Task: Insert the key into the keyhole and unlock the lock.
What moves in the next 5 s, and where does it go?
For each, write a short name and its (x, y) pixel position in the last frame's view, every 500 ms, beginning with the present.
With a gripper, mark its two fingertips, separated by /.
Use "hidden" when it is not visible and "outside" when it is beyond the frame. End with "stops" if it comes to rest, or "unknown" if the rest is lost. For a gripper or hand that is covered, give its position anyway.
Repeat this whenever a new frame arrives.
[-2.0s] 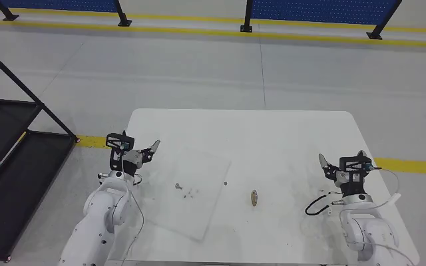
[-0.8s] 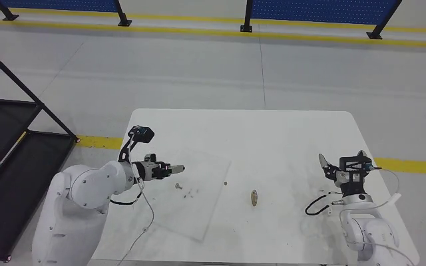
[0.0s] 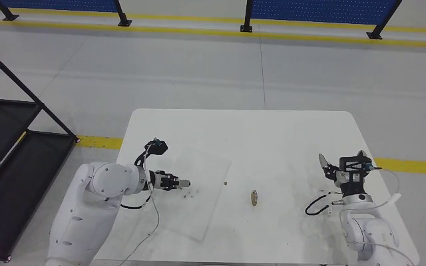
small silver key: (178, 186) (178, 186) (178, 186) (178, 186) (178, 186) (178, 185) (172, 182) (174, 165) (168, 159) (161, 158) (158, 157)
transparent rectangular plate: (191, 192) (191, 192) (191, 192) (191, 192) (191, 192) (192, 192) (183, 189) stops
left gripper: (190, 183)/(177, 182) (185, 185)/(174, 183) (183, 186)/(174, 184) (182, 186)/(176, 184) (179, 186)/(178, 186) (179, 184)/(178, 184) (172, 181)/(171, 182) (174, 163)/(172, 165) (168, 158)/(167, 159) (160, 156)/(158, 158) (156, 156)/(155, 158)
right gripper: (319, 154)/(363, 151) (319, 154)/(363, 151) (319, 154)/(363, 151) (319, 154)/(363, 151) (319, 154)/(363, 151) (319, 154)/(363, 151) (319, 154)/(363, 151) (319, 154)/(363, 151) (318, 154)/(361, 150) (317, 154)/(360, 150) (302, 159)/(340, 144)

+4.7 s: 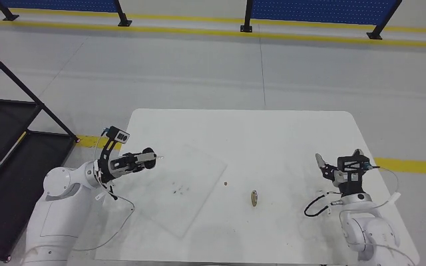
right gripper: (316, 154)/(359, 150) (293, 163)/(327, 140) (279, 169)/(307, 136) (276, 173)/(301, 137) (264, 182)/(286, 153) (248, 194)/(268, 178) (245, 194)/(264, 182) (247, 193)/(264, 186) (244, 206)/(260, 196) (240, 208)/(256, 199) (240, 203)/(251, 198)

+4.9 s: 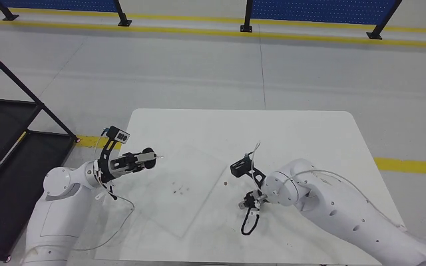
small silver key: (158, 157) (158, 157) (160, 158) (172, 160) (184, 163) (197, 166) (210, 167) (216, 167) (219, 169) (222, 170) (222, 171)
brass padlock: hidden hidden (249, 187) (244, 181) (239, 175) (236, 170) (238, 172) stops
left gripper: (156, 156)/(155, 158) (156, 156)/(155, 158) (159, 156)/(158, 158) (171, 159)/(170, 161) (183, 162)/(182, 164) (195, 165)/(195, 167) (208, 166)/(208, 168) (215, 166)/(215, 168) (218, 168)/(217, 170) (222, 170)/(220, 171) (222, 170)/(220, 171)
right gripper: (240, 205)/(251, 199) (241, 196)/(249, 193) (242, 186)/(247, 186) (238, 179)/(242, 180) (234, 172)/(238, 174) (231, 166)/(234, 170) (233, 168)/(236, 171) stops

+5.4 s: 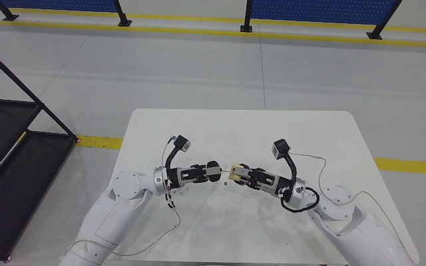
small silver key: (222, 171) (222, 170) (223, 170) (224, 171) (216, 165) (208, 159) (208, 155) (209, 157) (208, 156) (206, 156) (204, 159)
left gripper: (222, 170)/(220, 172) (222, 170)/(220, 171) (222, 170)/(221, 171) (224, 170)/(222, 172) (215, 164)/(214, 165) (206, 158)/(206, 158) (209, 155)/(208, 154) (209, 158)/(209, 157) (208, 157)/(209, 156) (205, 157)/(206, 156) (202, 160)/(204, 159)

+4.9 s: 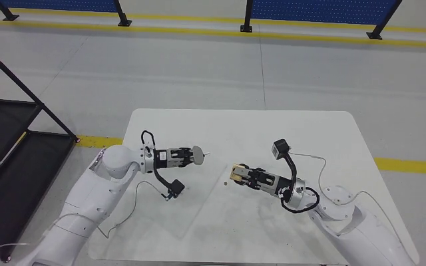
small silver key: (204, 155) (204, 174) (209, 179) (211, 177) (212, 175) (214, 174) stops
brass padlock: (239, 174) (240, 180) (232, 182) (231, 179) (231, 177) stops
left gripper: (202, 156)/(204, 155) (202, 176)/(203, 175) (206, 180)/(208, 179) (208, 178)/(209, 177) (209, 176)/(211, 175) (211, 175)/(212, 174) stops
right gripper: (234, 170)/(236, 172) (234, 176)/(236, 179) (224, 178)/(227, 181) (224, 176)/(227, 178) (224, 173)/(227, 176) stops

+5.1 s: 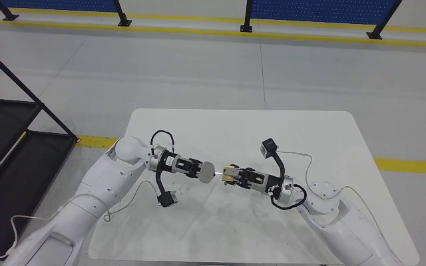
left gripper: (214, 175)/(215, 174) (214, 174)/(216, 173) (214, 174)/(215, 173) (216, 175)/(217, 173) (218, 174)/(219, 173) (219, 174)/(219, 172) (213, 179)/(215, 164) (207, 183)/(214, 152) (212, 181)/(217, 141) (208, 186)/(215, 144) (204, 196)/(212, 160)

